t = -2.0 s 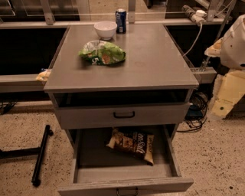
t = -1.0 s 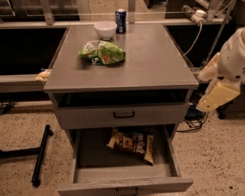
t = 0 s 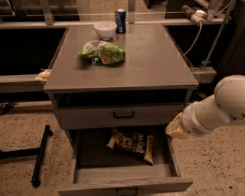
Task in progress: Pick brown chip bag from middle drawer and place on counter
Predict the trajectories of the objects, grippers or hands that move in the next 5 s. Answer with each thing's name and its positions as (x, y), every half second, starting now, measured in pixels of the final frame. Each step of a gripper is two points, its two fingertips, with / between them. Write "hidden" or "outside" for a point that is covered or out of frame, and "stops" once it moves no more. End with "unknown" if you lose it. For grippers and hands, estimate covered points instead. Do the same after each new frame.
robot gripper with yellow fingers: (166, 129)/(166, 132) (167, 129)/(167, 132) (167, 139)/(166, 142) (161, 145)/(161, 148) (157, 148)/(157, 151) (155, 146)/(154, 149) (150, 144)/(149, 147) (144, 145)/(144, 148) (144, 140)/(139, 154) (145, 135)/(135, 159) (145, 135)/(135, 159)

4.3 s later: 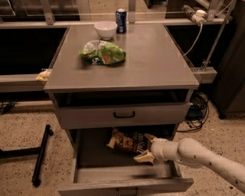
brown chip bag: (132, 144) (132, 144) (132, 144) (132, 144) (132, 144) (132, 144) (133, 144) (135, 145) (137, 146) (141, 150) (143, 152)
robot gripper with yellow fingers: (145, 135)/(135, 158) (145, 135)/(135, 159) (145, 135)/(135, 160) (146, 135)/(135, 159) (147, 134)/(136, 158) (147, 136)/(137, 157) (146, 139)/(139, 154) (146, 143)/(142, 153) (149, 145)/(146, 155) (154, 147)/(151, 158) (159, 147)/(157, 159)

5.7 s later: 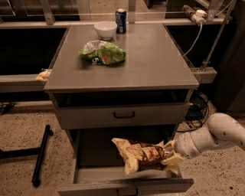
brown chip bag: (143, 156) (144, 155) (145, 151) (144, 133) (140, 118) (137, 95) (133, 69) (132, 59) (132, 49) stops
robot gripper with yellow fingers: (163, 148)/(161, 162) (165, 146)/(162, 161) (170, 139)/(168, 155) (172, 121)/(168, 139) (172, 105)/(167, 124) (169, 84)/(162, 103) (163, 60)/(156, 78) (159, 52)/(152, 68) (154, 43)/(149, 57) stops

